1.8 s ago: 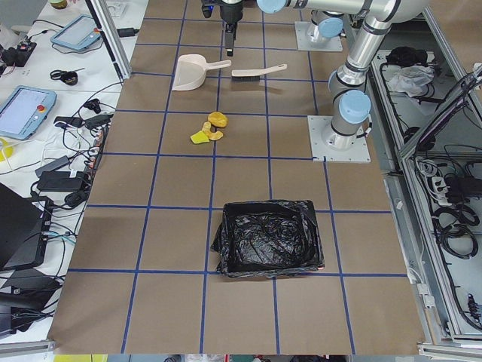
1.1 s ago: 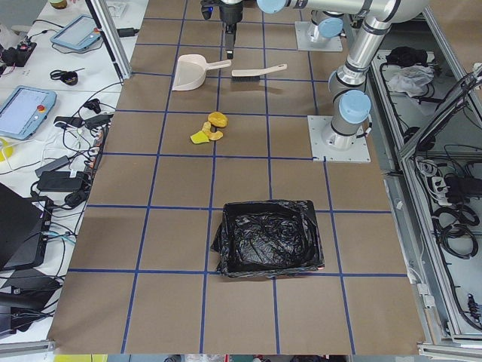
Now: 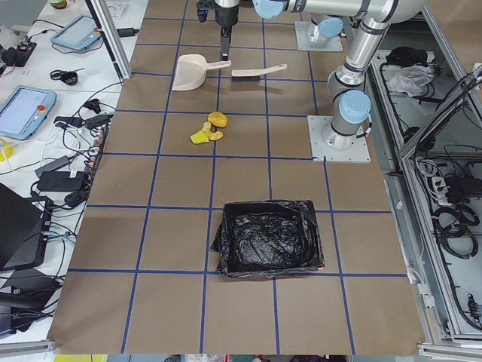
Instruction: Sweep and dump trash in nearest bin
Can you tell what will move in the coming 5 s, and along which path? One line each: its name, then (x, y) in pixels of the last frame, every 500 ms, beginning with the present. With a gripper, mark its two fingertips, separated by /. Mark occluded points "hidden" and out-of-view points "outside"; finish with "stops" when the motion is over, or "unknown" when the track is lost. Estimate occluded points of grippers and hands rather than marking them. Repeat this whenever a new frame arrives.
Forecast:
beige dustpan: (194, 72) (194, 72) (194, 72) (194, 72) (194, 72) (194, 72) (194, 72) (194, 72) (192, 69) (189, 66) (186, 62)
robot's left gripper: (225, 61)/(227, 46) (223, 63)/(225, 48) (218, 66)/(220, 50) (213, 70)/(212, 54) (206, 66)/(206, 49) (208, 63)/(210, 48) (214, 67)/(216, 54) (218, 70)/(221, 58) (221, 70)/(223, 60) (223, 68)/(224, 64) (218, 63)/(219, 59)
robot's right gripper: outside outside outside (245, 4)/outside (265, 46)/(260, 35) (274, 69)/(269, 58) (276, 76)/(272, 64) (281, 76)/(277, 65) (281, 74)/(278, 66) stops

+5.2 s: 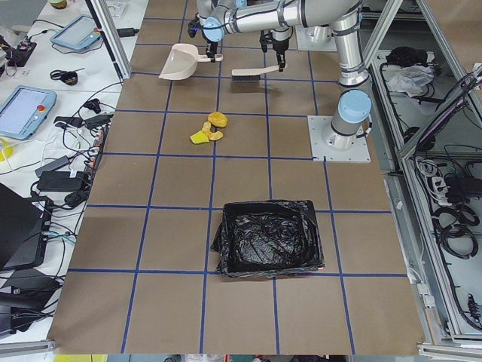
beige dustpan: (184, 61) (166, 82) (170, 107) (188, 135) (205, 161) stops
beige hand brush with black bristles: (253, 72) (250, 69) (246, 73) (240, 82) (235, 91) (230, 100) (226, 109) (223, 115) (219, 122) (218, 120) (219, 112)
oval golden bread roll: (218, 119) (218, 119) hidden hidden hidden hidden hidden hidden (216, 146) stops
curved croissant: (212, 133) (212, 133) (212, 133) (212, 133) (212, 133) (212, 133) (212, 134) (211, 144) (211, 154) stops
robot's left gripper: (212, 62)/(213, 57) (194, 81)/(197, 76) (192, 127)/(197, 122) (204, 171)/(212, 167) (206, 187)/(214, 185) (201, 190)/(209, 190) (195, 188)/(203, 188) stops
robot's right gripper: (280, 71)/(279, 68) (278, 71)/(278, 68) (271, 76)/(272, 73) (261, 88)/(263, 85) (258, 99)/(261, 95) (251, 112)/(254, 108) (246, 121)/(249, 117) (244, 129)/(246, 126) (241, 131)/(240, 127) (235, 134)/(234, 131) (233, 130)/(234, 128)

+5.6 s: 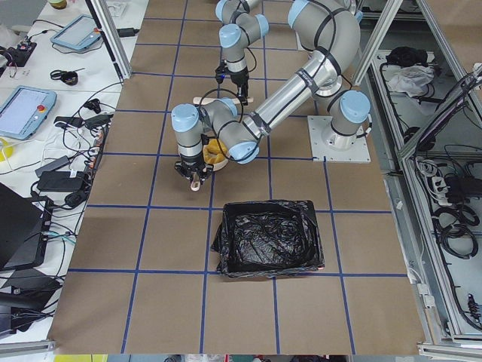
beige dustpan: (209, 158) (207, 166) (206, 173) (222, 191) (251, 230) (262, 243) (267, 247) (270, 247) (270, 245) (270, 242) (269, 240)
beige hand brush with black bristles: (219, 103) (233, 85) (247, 68) (248, 68) (250, 70) stops
oval golden bread roll: (217, 146) hidden hidden (242, 178) (265, 209) (279, 221) (287, 224) (289, 225) (286, 223) (283, 221) (281, 220)
curved croissant: (213, 157) hidden hidden (236, 195) (260, 227) hidden hidden hidden hidden hidden (261, 230)
yellow sponge piece: hidden hidden (204, 174) (220, 195) (248, 234) (255, 243) (255, 242) (255, 240) (256, 237) (256, 234) (256, 232)
robot's left gripper: (193, 182)/(201, 183) (198, 179)/(207, 179) (220, 203)/(230, 200) (260, 243)/(269, 238) (283, 272)/(293, 267) (293, 294)/(304, 290) (283, 287)/(295, 284) (274, 277)/(287, 274) (270, 272)/(283, 270) (263, 257)/(277, 255) (262, 253)/(276, 252)
robot's right gripper: (244, 105)/(245, 101) (263, 79)/(263, 75) (273, 66)/(272, 63) (275, 68)/(274, 64) (276, 69)/(276, 65) (275, 69)/(275, 66) (275, 71)/(275, 63) (275, 71)/(274, 62) (275, 71)/(274, 62) (263, 61)/(263, 52) (242, 27)/(242, 17)

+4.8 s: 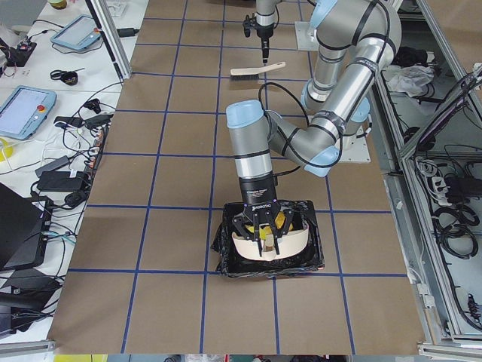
beige dustpan: (270, 241) (268, 240) (267, 239) (264, 236) (256, 230) (225, 210) (194, 190) (164, 163) (152, 129) (161, 94) (171, 76)
yellow sponge piece: (256, 232) hidden hidden hidden (260, 262) stops
robot's left gripper: (263, 256)/(277, 254) (258, 250)/(272, 249) (255, 247)/(269, 246) (239, 227)/(254, 227) (239, 221)/(253, 221) (220, 209)/(234, 209) (195, 184)/(208, 185) (185, 175)/(194, 173) (186, 135)/(191, 132) (194, 99)/(197, 94) (203, 75)/(205, 70)
robot's right gripper: (252, 47)/(252, 38) (235, 6)/outside outside outside outside outside outside outside outside outside outside

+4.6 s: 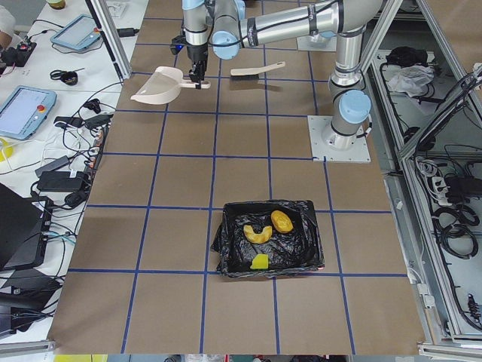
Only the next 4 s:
beige dustpan: (163, 86) (173, 73) (182, 67) (189, 68) (193, 70) (196, 70) stops
robot's left gripper: (197, 92)/(200, 87) (204, 71)/(207, 66) (211, 65)/(212, 60) (217, 64)/(218, 60) (221, 66)/(222, 61) (223, 67)/(223, 62) (226, 66)/(227, 61) (227, 65)/(229, 55) (220, 62)/(221, 48)

